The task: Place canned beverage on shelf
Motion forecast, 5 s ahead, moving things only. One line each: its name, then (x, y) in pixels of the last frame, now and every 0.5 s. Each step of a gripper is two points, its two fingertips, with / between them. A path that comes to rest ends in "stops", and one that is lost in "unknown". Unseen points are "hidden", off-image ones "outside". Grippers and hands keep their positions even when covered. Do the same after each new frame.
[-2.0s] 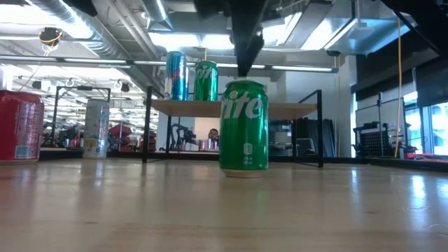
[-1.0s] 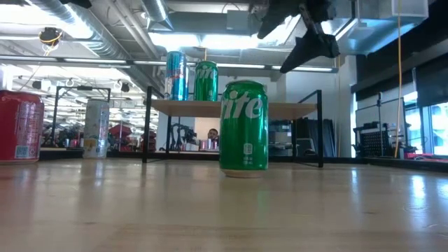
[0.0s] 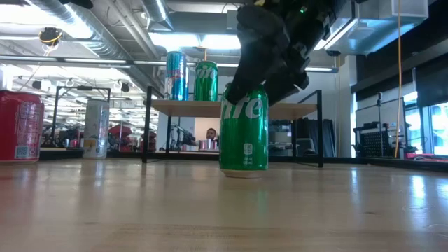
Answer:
green Sprite can: (244, 129) (218, 100) (198, 46) (204, 74) stops
robot's left gripper: (91, 7)/outside (91, 6)/outside (91, 6)/outside (94, 5)/outside (94, 5)/outside (95, 5)/outside (94, 4)/outside (72, 45)/(65, 34) (55, 59)/(55, 48) (50, 68)/(53, 58) (27, 91)/(24, 86)
robot's right gripper: (232, 100)/(253, 112) (210, 66)/(224, 79) (195, 25)/(206, 36) (199, 55)/(210, 63) (195, 62)/(206, 70) (195, 60)/(209, 70) (210, 33)/(221, 47) (259, 36)/(258, 50) (320, 48)/(313, 68) (334, 47)/(325, 69) (329, 49)/(320, 72)

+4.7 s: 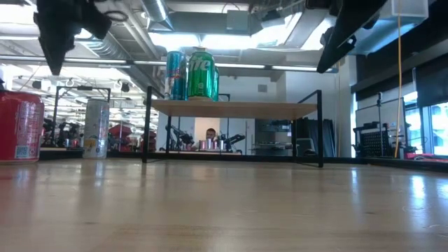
red Fanta can: (15, 127) (15, 127) (18, 128) (40, 129) (50, 129) (50, 129) (56, 126) (81, 116) (114, 115) (131, 125) (133, 129)
robot's left gripper: (54, 76)/(55, 69) (11, 99)/(5, 96) (4, 104)/outside (22, 94)/(32, 93) (36, 83)/(45, 78) (47, 89)/(59, 84) (46, 107)/(61, 105) (46, 115)/(63, 112) (97, 106)/(119, 98) (118, 119)/(145, 112) (116, 86)/(141, 69)
robot's right gripper: (328, 50)/(320, 72) (326, 52)/(318, 73) (322, 55)/(315, 73) (318, 52)/(312, 71) (320, 48)/(312, 69) (320, 48)/(312, 69) (319, 49)/(311, 69) (319, 49)/(310, 69) (316, 50)/(308, 68) (318, 51)/(309, 69) (313, 47)/(308, 68)

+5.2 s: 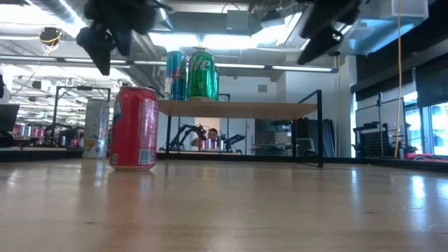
red Fanta can: (134, 129) (134, 129) (138, 129) (139, 129) (140, 129) (140, 129) (140, 129) (140, 129) (166, 107) (198, 80) (230, 53)
robot's left gripper: (105, 76)/(122, 57) (101, 116)/(109, 103) (118, 133)/(128, 117) (113, 134)/(119, 114) (103, 133)/(102, 106) (92, 97)/(78, 52) (93, 89)/(79, 42) (96, 90)/(85, 43) (96, 90)/(84, 43) (97, 90)/(86, 45) (104, 88)/(94, 43)
robot's right gripper: (301, 39)/(299, 64) (207, 57)/(222, 89) (138, 108)/(167, 132) (149, 122)/(177, 141) (177, 116)/(200, 131) (147, 54)/(171, 78) (137, 81)/(164, 101) (127, 92)/(155, 110) (120, 96)/(141, 109) (157, 43)/(173, 63) (215, 30)/(226, 44)

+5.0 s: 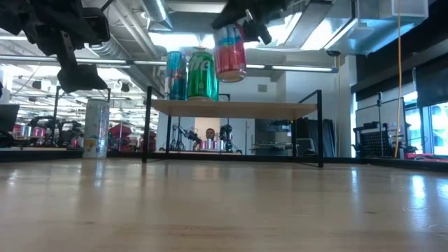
red Fanta can: (230, 53) (231, 63) (233, 73) (235, 83) stops
robot's left gripper: (104, 88)/(94, 43) (107, 89)/(99, 47) (108, 90)/(103, 49) (110, 91)/(106, 51) (110, 90)/(107, 50) (110, 89)/(107, 48) (120, 44)/outside outside outside outside outside
robot's right gripper: (215, 30)/(226, 44) (229, 50)/(237, 61) (226, 62)/(232, 71) (224, 66)/(230, 75) (222, 68)/(231, 79) (229, 29)/(236, 46) outside outside/(242, 11) outside outside outside

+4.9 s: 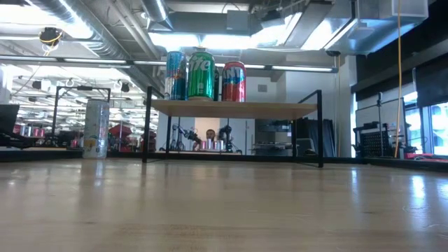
red Fanta can: hidden hidden hidden hidden hidden hidden (78, 81) (63, 95) (48, 109) (45, 112) (45, 112)
robot's left gripper: outside outside outside outside outside outside (96, 76)/(41, 57) (80, 105)/outside (92, 60)/(14, 26) outside outside
robot's right gripper: outside outside outside outside outside outside outside/(278, 2) outside/(278, 4) outside/(277, 2) outside outside/(158, 35)

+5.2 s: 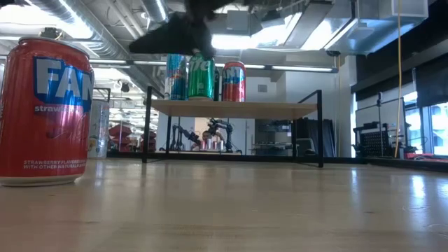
red Fanta can: (45, 112) (51, 114) (57, 116) (90, 94) (163, 36) (215, 46) (231, 60) (232, 68) (233, 76) stops
robot's right gripper: outside/(132, 46) (28, 24)/(89, 72) (23, 71)/(86, 103) (48, 70)/(89, 94) (148, 3)/(171, 25) (209, 26)/(226, 36) (216, 52)/(233, 59) (220, 63)/(238, 69) (219, 63)/(243, 70) (221, 31)/(242, 38) outside

